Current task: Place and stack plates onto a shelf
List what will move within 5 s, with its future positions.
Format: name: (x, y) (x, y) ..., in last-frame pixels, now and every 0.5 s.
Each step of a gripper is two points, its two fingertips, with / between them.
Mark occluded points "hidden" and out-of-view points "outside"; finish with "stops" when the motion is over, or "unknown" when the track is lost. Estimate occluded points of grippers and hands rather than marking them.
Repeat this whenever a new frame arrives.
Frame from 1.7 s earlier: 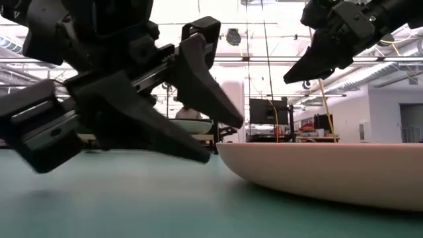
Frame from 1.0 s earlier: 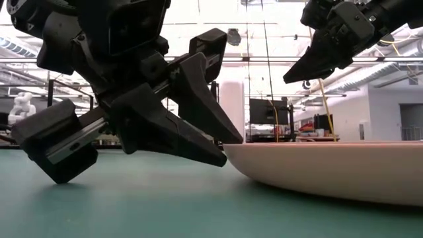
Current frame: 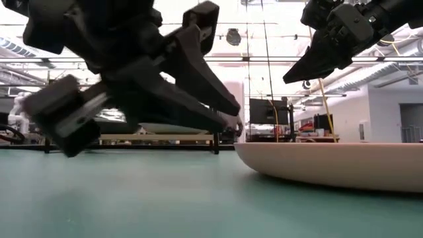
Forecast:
peach plate: (345, 164) (345, 164) (346, 164) (346, 164) (347, 163) (348, 163) (347, 151) (334, 142) (267, 99) (203, 63) (154, 62)
robot's left gripper: (237, 110)/(225, 125) (258, 98)/(223, 142) (258, 125)/(230, 160) (253, 139)/(238, 158) (263, 137)/(230, 172) (265, 150)/(230, 178) (260, 170)/(256, 174) (248, 156)/(246, 158) (198, 108)/(197, 109) (154, 62)/(152, 63) (118, 45)/(117, 46)

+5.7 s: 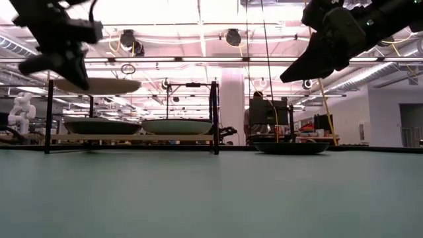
peach plate: (97, 87) (102, 100) (103, 109) (103, 112) (103, 115) (103, 119) stops
purple plate: hidden hidden hidden hidden hidden hidden hidden hidden hidden (362, 94) (284, 65)
robot's left gripper: (88, 89)/(88, 89) (102, 101)/(101, 102) (104, 105)/(104, 106) (103, 104)/(103, 108) (108, 104)/(107, 108) (111, 103)/(111, 106) (112, 100)/(111, 102) (122, 93)/(121, 93) (114, 91)/(110, 90) (102, 84)/(95, 81) (86, 83)/(74, 80)
robot's right gripper: (282, 78)/(282, 80) (284, 77)/(283, 80) (277, 23)/(275, 29) outside/(321, 1) outside outside outside outside outside outside (304, 49)/(304, 49)

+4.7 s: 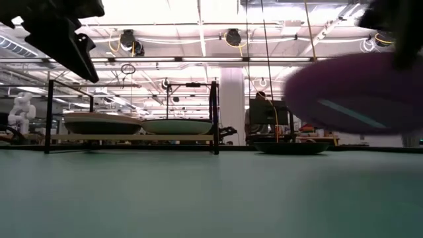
purple plate: (362, 94) (233, 46) (194, 25) (175, 40) (178, 74) (178, 92) (181, 97) (180, 100) (180, 107) (180, 113) (180, 120)
robot's left gripper: (97, 82)/(89, 78) (75, 95)/(62, 93) (57, 97)/(40, 93) (59, 96)/(42, 93) (67, 94)/(51, 91) (67, 94)/(51, 91) (69, 93)/(54, 91) (69, 93)/(54, 91) (69, 93)/(54, 91) (69, 93)/(54, 91) (65, 94)/(50, 90)
robot's right gripper: (402, 73)/(402, 73) (251, 35)/(251, 35) (193, 11)/(193, 11) (174, 28)/(174, 28) (176, 72)/(176, 72) (179, 95)/(179, 95) (183, 102)/(183, 102) (185, 103)/(185, 103) (186, 105)/(186, 104) (185, 101)/(186, 97) (193, 54)/(193, 52)

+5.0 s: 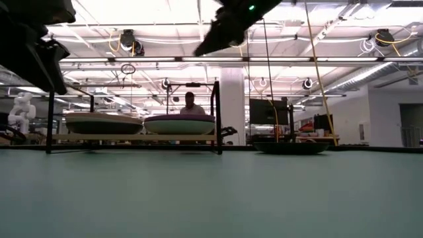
light purple plate: hidden hidden hidden hidden hidden hidden hidden (41, 106) (68, 100) (102, 94) (113, 84)
robot's left gripper: (65, 94)/(50, 90) (31, 92)/(11, 82) outside outside outside outside outside (55, 85)/(54, 85) (93, 65)/(93, 65) (99, 71)/(99, 71) (100, 62)/(101, 62)
robot's right gripper: (193, 54)/(193, 52) (249, 76)/(248, 74) (275, 102)/(274, 99) (278, 93)/(277, 91) stops

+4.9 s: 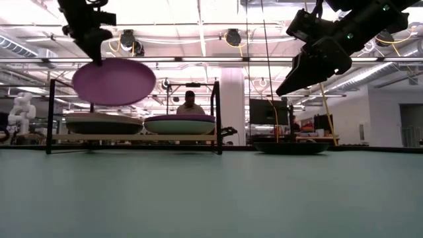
light purple plate: (114, 82) (111, 93) (110, 99) (111, 101) (105, 115) (104, 118) stops
robot's left gripper: (99, 65)/(100, 65) (99, 77)/(99, 77) (99, 89)/(100, 89) (100, 89)/(100, 89) (100, 89)/(101, 89) (102, 96)/(103, 96) (126, 59)/(126, 58) (129, 53)/(128, 52) (132, 60)/(131, 59) stops
robot's right gripper: (278, 91)/(276, 91) (278, 91)/(276, 91) (278, 92)/(276, 91) (278, 92)/(276, 91) (278, 92)/(276, 91) (277, 91)/(276, 91) (275, 106)/(276, 103) (278, 128)/(277, 124) (283, 143)/(283, 136) (291, 153)/(292, 147) (290, 150)/(290, 150)

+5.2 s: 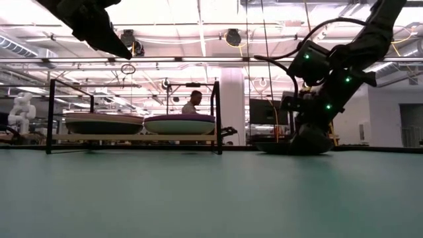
dark green plate: (292, 148) (285, 130) (265, 75) (236, 41) (204, 13) (176, 22) (177, 39) (174, 64) (179, 82) (181, 91) (183, 100)
robot's left gripper: (132, 58)/(132, 57) (131, 59)/(131, 58) (129, 53)/(128, 52) (121, 44)/(120, 43) (107, 38)/(106, 36) (104, 34)/(102, 31) stops
robot's right gripper: (289, 149)/(289, 149) (280, 127)/(280, 127) (256, 72)/(256, 72) (231, 18)/(231, 18) (191, 6)/(191, 6) (164, 11)/(164, 11) (166, 29)/(166, 29) (164, 54)/(164, 54) (172, 74)/(172, 74) (172, 90)/(172, 90) (180, 100)/(180, 100)

